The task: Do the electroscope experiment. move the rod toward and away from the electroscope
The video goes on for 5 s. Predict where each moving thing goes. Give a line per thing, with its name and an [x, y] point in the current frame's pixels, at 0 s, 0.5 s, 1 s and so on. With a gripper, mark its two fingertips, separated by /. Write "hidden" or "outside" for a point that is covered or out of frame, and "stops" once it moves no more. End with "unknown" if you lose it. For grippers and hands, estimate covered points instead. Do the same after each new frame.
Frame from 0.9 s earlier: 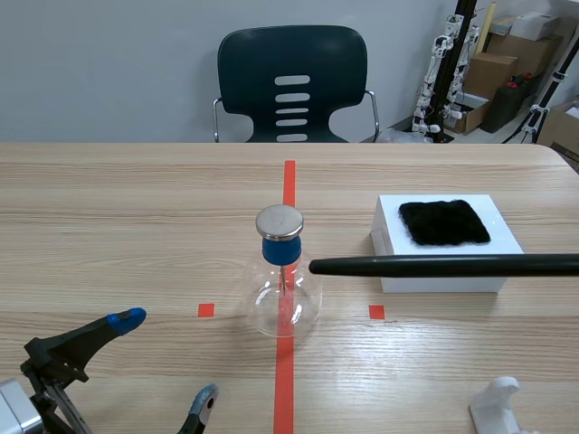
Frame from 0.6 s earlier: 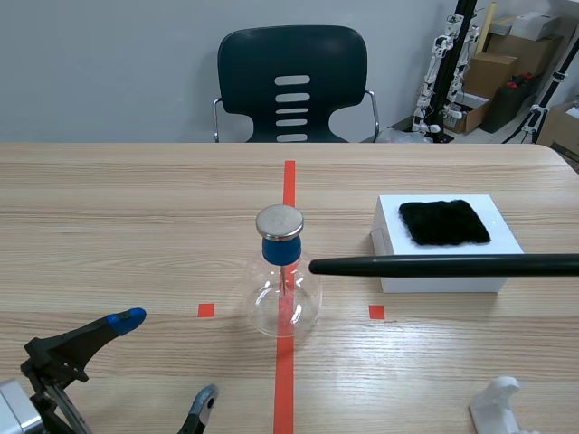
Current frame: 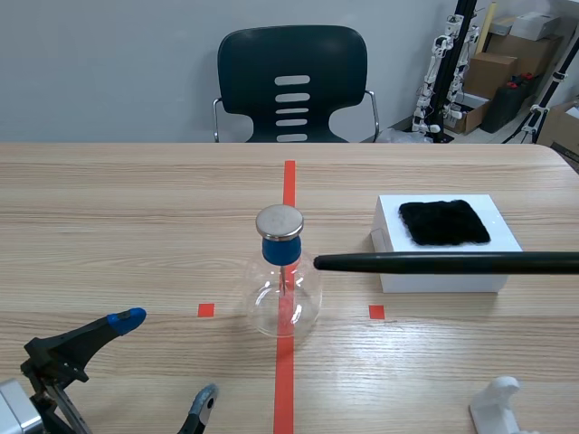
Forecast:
black rod: [449, 263] [486, 137] [479, 34] [465, 24] [425, 73] [409, 107] [400, 134] [402, 140] [437, 88] [468, 53] [492, 44]
robot's right gripper: outside outside outside outside [555, 23]/[560, 7] [504, 90]/[505, 78] [496, 104]/[495, 93] [496, 106]/[496, 95] [546, 52]/[551, 38] outside outside

